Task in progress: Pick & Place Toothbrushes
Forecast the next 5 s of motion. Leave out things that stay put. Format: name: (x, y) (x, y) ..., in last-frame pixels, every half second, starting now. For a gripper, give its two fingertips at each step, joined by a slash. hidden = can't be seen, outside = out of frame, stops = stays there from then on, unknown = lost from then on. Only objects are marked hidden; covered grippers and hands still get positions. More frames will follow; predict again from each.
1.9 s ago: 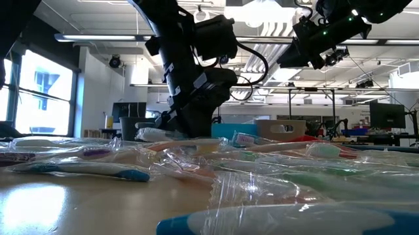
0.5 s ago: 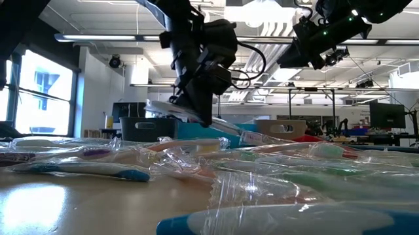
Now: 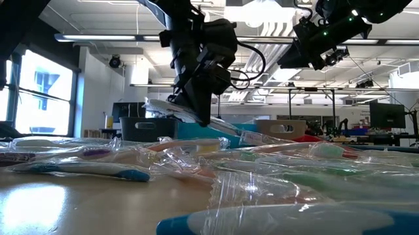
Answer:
wrapped white toothbrush with blue tip: (193, 117) (198, 100) (193, 66) (175, 77) (164, 86) (163, 90) (158, 106) (153, 123) hidden hidden hidden
robot's left gripper: (204, 125)/(205, 124) (203, 105)/(204, 103) (199, 70)/(200, 68) (180, 84)/(181, 83) (171, 89)/(172, 89) (169, 94)/(170, 93) (160, 114)/(161, 114) (159, 124)/(160, 124) (152, 131)/(153, 130) stops
robot's right gripper: (278, 64)/(281, 67) (278, 64)/(281, 67) (279, 66)/(282, 69) (279, 66)/(283, 70) (283, 70)/(288, 72) stops

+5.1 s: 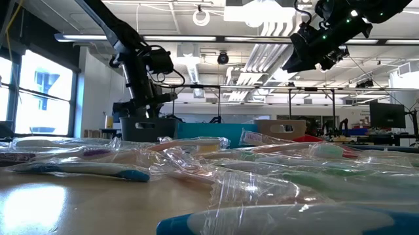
robot's left gripper: (149, 131)/(156, 130) (149, 131)/(159, 129) (156, 128)/(166, 126) (157, 127)/(166, 125) (166, 90)/(173, 86) (171, 74)/(178, 71) (193, 55)/(200, 49) (197, 50)/(203, 43) (197, 50)/(203, 44) (196, 51)/(202, 45) (193, 56)/(198, 51)
robot's right gripper: (283, 70)/(288, 72) (283, 70)/(288, 72) (283, 70)/(288, 72) (283, 70)/(288, 72) (283, 70)/(288, 72) (283, 70)/(288, 72) (282, 69)/(286, 71) (277, 63)/(281, 67) (270, 52)/(273, 57) (267, 50)/(270, 56) (262, 42)/(266, 49)

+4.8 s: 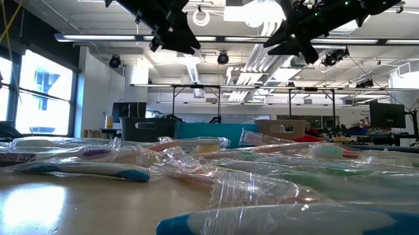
robot's left gripper: (194, 53)/(200, 48) (192, 61)/(197, 55) (192, 61)/(197, 54) (195, 76)/(203, 71) (204, 95)/(214, 90) (207, 102)/(219, 97) (204, 121)/(218, 115) (202, 129)/(215, 124) (202, 132)/(215, 126) (203, 144)/(216, 137) (203, 141)/(216, 136)
robot's right gripper: (263, 46)/(267, 53) (262, 40)/(265, 44) (263, 12)/(263, 12) (279, 2)/(279, 2) (293, 9)/(293, 9) (295, 15)/(295, 16) (296, 18)/(296, 18) (296, 21)/(296, 21) stops

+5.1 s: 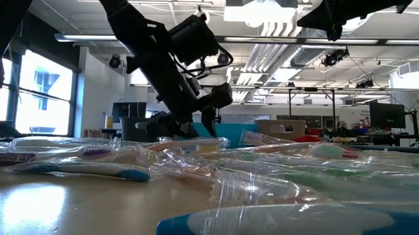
robot's left gripper: (203, 142)/(216, 137) (203, 152)/(216, 148) (191, 161)/(207, 156) (198, 124)/(213, 123) (227, 95)/(239, 93) (243, 77)/(254, 73) (242, 79)/(253, 75) (235, 83)/(245, 80) (217, 90)/(227, 87) (194, 90)/(201, 87) (176, 91)/(182, 87)
robot's right gripper: (297, 24)/(297, 24) (297, 24)/(297, 24) (297, 24)/(297, 24) (297, 24)/(297, 24) (298, 27)/(298, 27) (300, 33)/(300, 33) (300, 33)/(300, 33) (299, 38)/(299, 38) (297, 37)/(297, 37) (298, 40)/(298, 40) (298, 40)/(298, 40)

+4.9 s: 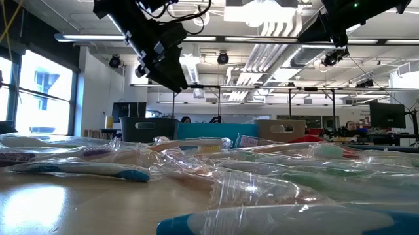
robot's left gripper: (180, 91)/(186, 87) (171, 90)/(177, 87) (177, 85)/(183, 82) (185, 77)/(191, 73) (193, 81)/(197, 76) (184, 97)/(187, 93) (180, 101)/(182, 97) (172, 107)/(174, 104) (166, 127)/(164, 126) (168, 145)/(166, 146) (168, 154)/(166, 155)
robot's right gripper: (298, 40)/(298, 40) (298, 40)/(298, 40) (298, 40)/(298, 40) (298, 40)/(298, 40) (298, 40)/(298, 40) (298, 40)/(298, 40) (298, 40)/(298, 41) (297, 43)/(297, 43) (293, 51)/(293, 51) stops

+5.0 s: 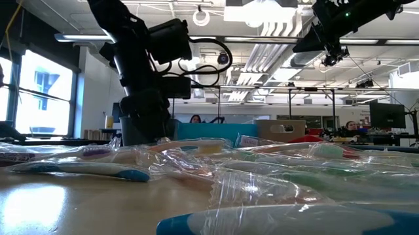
wrapped blue and white toothbrush: hidden hidden hidden hidden (183, 112) (172, 65) (152, 60) (149, 75) (150, 97) (157, 116) (155, 123)
robot's left gripper: (168, 154)/(166, 155) (168, 154)/(167, 155) (167, 155)/(167, 155) (166, 152)/(165, 152) (169, 114)/(169, 114) (163, 69)/(163, 68) (148, 62)/(148, 62) (143, 77)/(144, 77) (148, 100)/(148, 100) (154, 117)/(155, 117) (152, 121)/(153, 121)

